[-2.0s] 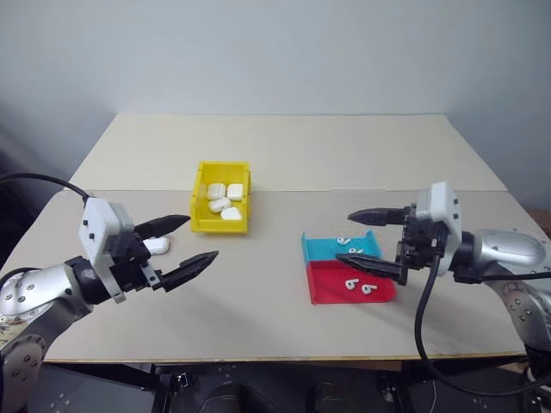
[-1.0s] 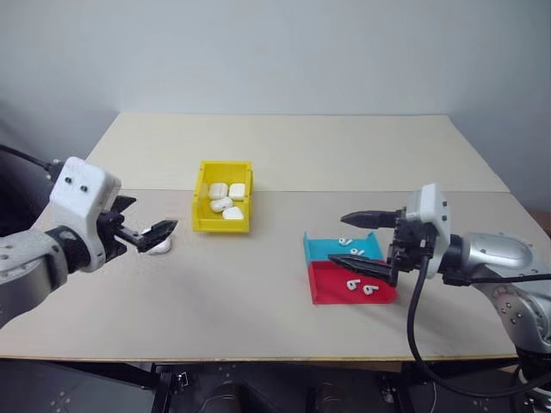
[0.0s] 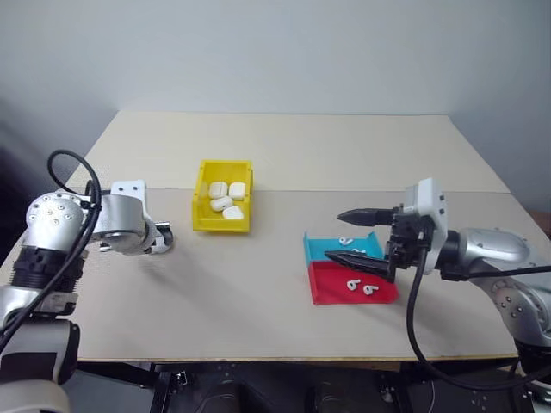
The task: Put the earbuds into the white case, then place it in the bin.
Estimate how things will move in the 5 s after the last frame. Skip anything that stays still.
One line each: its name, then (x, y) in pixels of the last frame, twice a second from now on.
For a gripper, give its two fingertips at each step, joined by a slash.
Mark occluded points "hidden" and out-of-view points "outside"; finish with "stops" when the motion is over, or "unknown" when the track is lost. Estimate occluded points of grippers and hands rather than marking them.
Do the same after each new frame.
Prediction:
white earbud case: (154, 241) (154, 241) (154, 241) (130, 218) (204, 165) (236, 184) (250, 203) (261, 218) (266, 210) (272, 202) (280, 191)
white earbud: (353, 284) (353, 284) (353, 284) (353, 284) (353, 284) (353, 284) (353, 284) (353, 284) (339, 238) (326, 191) (300, 163)
left gripper: (129, 240)/(170, 241) (136, 244)/(171, 243) (141, 245)/(168, 244) (121, 223)/(148, 223) (201, 167)/(224, 182) (232, 183)/(253, 207) (246, 199)/(265, 228) (257, 212)/(275, 245) (262, 205)/(281, 237) (268, 199)/(287, 229) (276, 188)/(295, 216)
right gripper: (337, 217)/(324, 253) (337, 213)/(325, 250) (337, 214)/(324, 251) (344, 216)/(329, 253) (346, 214)/(331, 250) (348, 235)/(341, 267) (351, 259)/(350, 283) (353, 280)/(356, 296) (340, 229)/(341, 242) (327, 178)/(325, 188) (301, 146)/(296, 152)

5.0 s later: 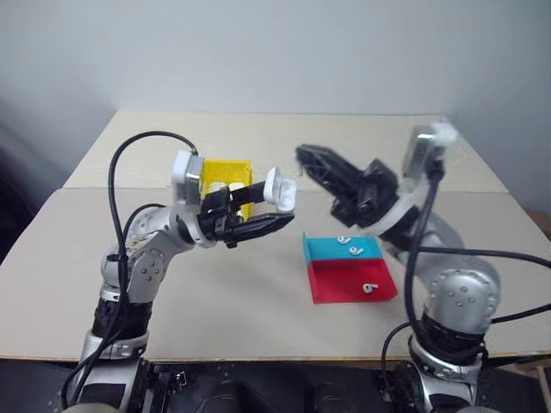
white earbud case: (280, 191) (282, 192) (282, 193) (278, 190) (272, 193) (265, 201) (261, 200) (260, 199) (259, 199) (266, 194) (275, 188)
white earbud: (300, 163) (286, 181) (289, 187) (286, 184) (280, 186) (272, 194) (268, 193) (266, 192) (264, 192) (272, 187) (283, 182)
white earbud: (356, 251) (356, 251) (356, 251) (355, 251) (350, 250) (350, 250) (350, 250) (350, 250) (350, 250) (324, 230) (293, 205)
left gripper: (276, 188)/(295, 216) (278, 191)/(297, 218) (278, 191)/(297, 218) (274, 188)/(293, 215) (269, 191)/(288, 217) (262, 199)/(282, 225) (257, 197)/(279, 224) (256, 196)/(278, 222) (255, 197)/(276, 222) (262, 192)/(283, 217) (272, 186)/(291, 211)
right gripper: (301, 146)/(296, 152) (289, 163)/(282, 170) (295, 168)/(288, 175) (304, 177)/(295, 191) (345, 190)/(340, 219) (343, 236)/(350, 248) (345, 242)/(352, 253) (346, 245)/(350, 253) (347, 246)/(350, 253) (325, 223)/(322, 230) (298, 193)/(291, 200)

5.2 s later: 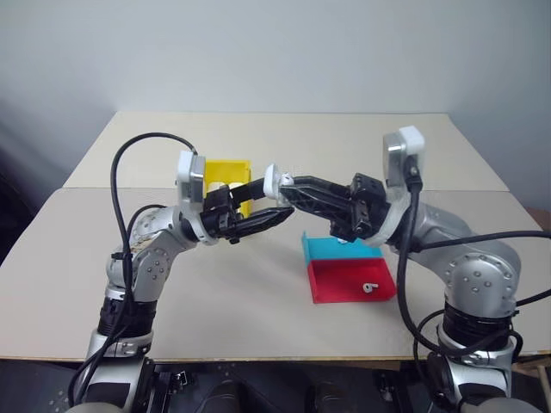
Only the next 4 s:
white earbud case: (279, 186) (279, 188) (278, 189) (278, 191) (281, 192) (286, 194) hidden (240, 171) (209, 194)
white earbud: (281, 195) (282, 197) (282, 198) (282, 200) (288, 200) (293, 202) hidden hidden hidden
left gripper: (275, 184)/(294, 209) (275, 186)/(294, 210) (275, 188)/(294, 212) (275, 189)/(294, 213) (278, 190)/(296, 215) (288, 189)/(306, 213) (285, 177)/(304, 197) (231, 169)/(253, 179) (190, 155)/(223, 166)
right gripper: (288, 181)/(278, 188) (288, 182)/(279, 191) (287, 184)/(279, 194) (287, 186)/(278, 196) (294, 186)/(286, 209) (297, 187)/(293, 198) (294, 176)/(291, 181) (320, 180)/(317, 183) (326, 194)/(324, 197)

